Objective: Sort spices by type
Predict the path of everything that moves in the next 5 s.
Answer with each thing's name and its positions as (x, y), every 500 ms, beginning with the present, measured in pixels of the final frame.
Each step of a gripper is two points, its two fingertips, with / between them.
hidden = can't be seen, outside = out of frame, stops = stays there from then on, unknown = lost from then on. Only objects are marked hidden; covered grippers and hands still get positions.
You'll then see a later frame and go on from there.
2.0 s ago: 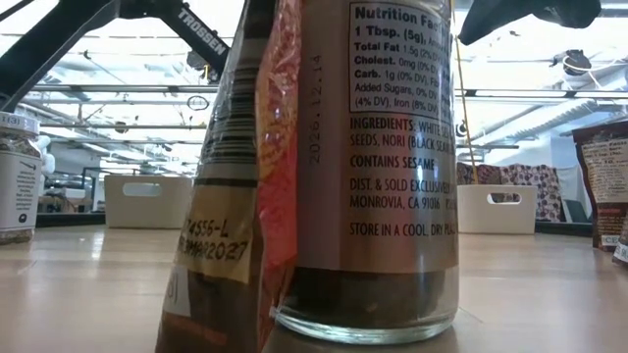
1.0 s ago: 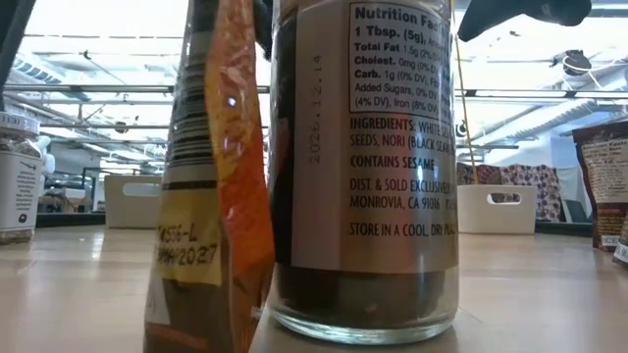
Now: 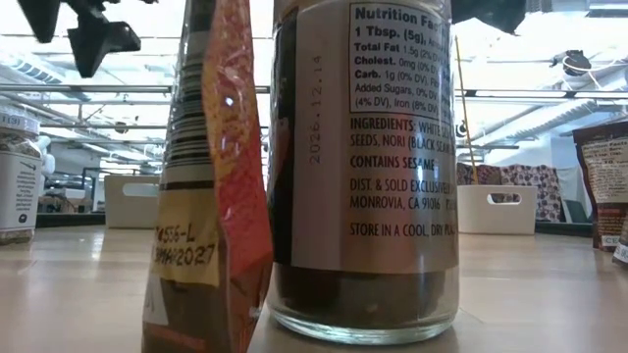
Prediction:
small spice jar with white label: (10, 178) (10, 178) (10, 178) (11, 178) (12, 178) (41, 180) (75, 181) (128, 183) (132, 184) (141, 185) (149, 187)
robot's left gripper: (89, 72)/(47, 36) (56, 95)/(6, 58) (60, 108)/(7, 79) (50, 123)/outside (27, 152)/outside (30, 151)/outside (85, 152)/(80, 141) (129, 159)/(148, 150) (133, 160)/(154, 152) (143, 161)/(159, 153) (146, 161)/(163, 153)
robot's right gripper: (407, 37)/(407, 37) (397, 48)/(397, 48) (396, 49)/(396, 49) (399, 51)/(399, 51) stops

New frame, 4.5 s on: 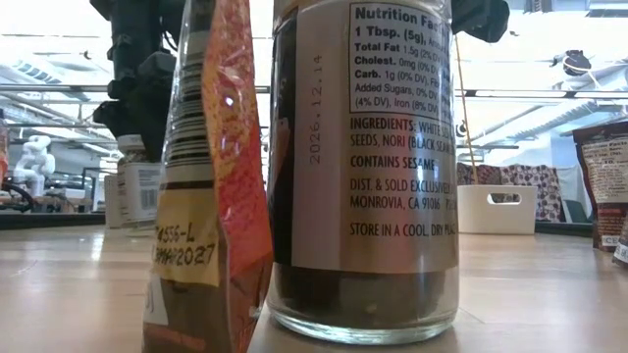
small spice jar with white label: (141, 185) (149, 187) (155, 188) (156, 189) (156, 189) (156, 189) (156, 189) (156, 189) (155, 189) (162, 189) hidden
robot's left gripper: (143, 161)/(159, 153) (146, 161)/(163, 153) (149, 162)/(178, 149) (170, 148)/(200, 131) (194, 131)/(159, 110) (203, 126)/(150, 114) (194, 135)/(132, 135) (192, 160)/(127, 157) (184, 166)/(132, 164) (178, 167)/(149, 164) (165, 169)/(187, 164)
robot's right gripper: (402, 53)/(402, 53) (403, 53)/(403, 53) (404, 54)/(404, 54) (405, 55)/(405, 55) (405, 55)/(405, 55) (404, 55)/(404, 55) (406, 59)/(406, 59) (405, 64)/(405, 64) stops

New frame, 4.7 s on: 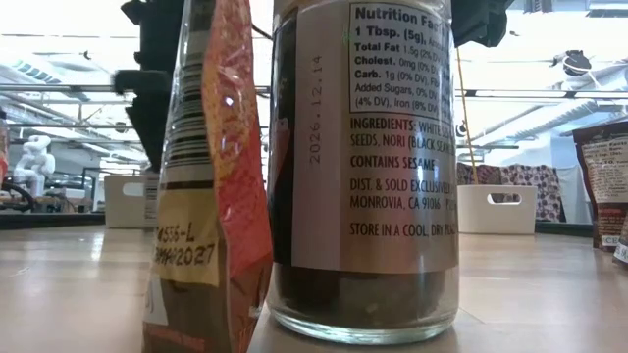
robot's left gripper: (171, 168)/(164, 165) (164, 168)/(190, 164) (163, 168)/(189, 164) (162, 169)/(191, 162) (168, 159)/(202, 148) (197, 143)/(184, 130) (200, 138)/(149, 135) (213, 152)/(159, 151) (210, 161)/(157, 158) (207, 161)/(159, 158) (206, 156)/(172, 154)
robot's right gripper: (408, 67)/(408, 67) (409, 64)/(409, 64) (414, 61)/(414, 61) (415, 62)/(415, 62) (415, 64)/(415, 64) (419, 68)/(419, 68) (423, 71)/(423, 71) stops

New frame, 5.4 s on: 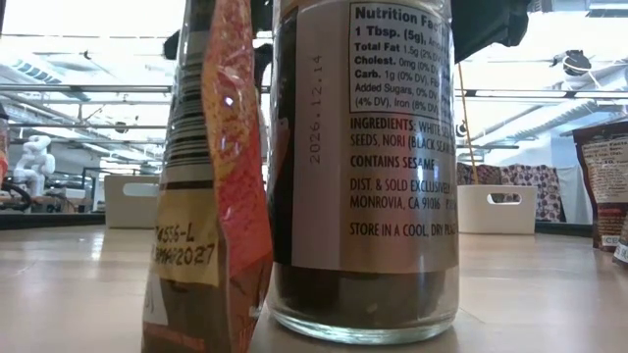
robot's left gripper: (259, 100)/(238, 101) (308, 103)/(308, 103) (304, 152)/(305, 152) (300, 161)/(300, 163) (298, 160)/(298, 164) (309, 154)/(309, 159) (317, 149)/(322, 152) (314, 68)/(323, 60) (222, 31)/(226, 1) (169, 60)/(169, 32) (227, 90)/(226, 59)
robot's right gripper: (427, 75)/(427, 75) (428, 78)/(428, 78) (425, 82)/(425, 82) (426, 84)/(426, 84) (425, 85)/(425, 85) (425, 85)/(425, 85) (428, 87)/(428, 87) (445, 39)/(445, 39) (460, 1)/(460, 1) outside (393, 22)/(397, 33)

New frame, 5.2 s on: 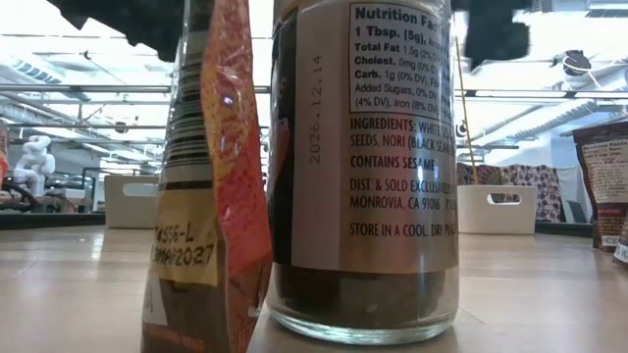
dark brown spice pouch: (610, 185) (610, 185) (610, 185) (611, 185) (612, 185) (578, 148) (448, 111) (443, 148) hidden hidden hidden
robot's left gripper: (247, 78)/(251, 48) (256, 78)/(264, 49) stops
robot's right gripper: (469, 58)/(474, 72) (547, 86)/(553, 93) (575, 141)/(581, 146) (614, 178)/(623, 183) outside (575, 140)/(575, 140) (465, 97)/(465, 97) (461, 143)/(461, 143) (457, 181)/(457, 181) (453, 190)/(453, 190) (453, 190)/(452, 190)

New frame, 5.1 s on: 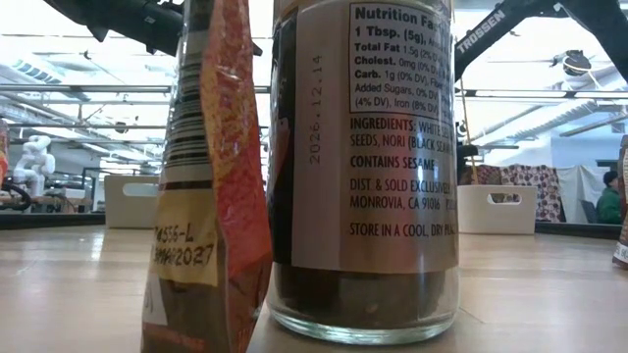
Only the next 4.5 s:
robot's left gripper: (256, 79)/(265, 48) (256, 79)/(265, 48) (256, 79)/(265, 48) (255, 83)/(265, 55) (255, 83)/(265, 55) (255, 83)/(264, 56) (257, 92)/(267, 66) stops
robot's right gripper: (454, 190)/(452, 190) (459, 186)/(452, 184) (461, 148)/(457, 143) (472, 98)/(481, 104) (545, 84)/(561, 92) (597, 107)/(621, 117) outside outside outside outside

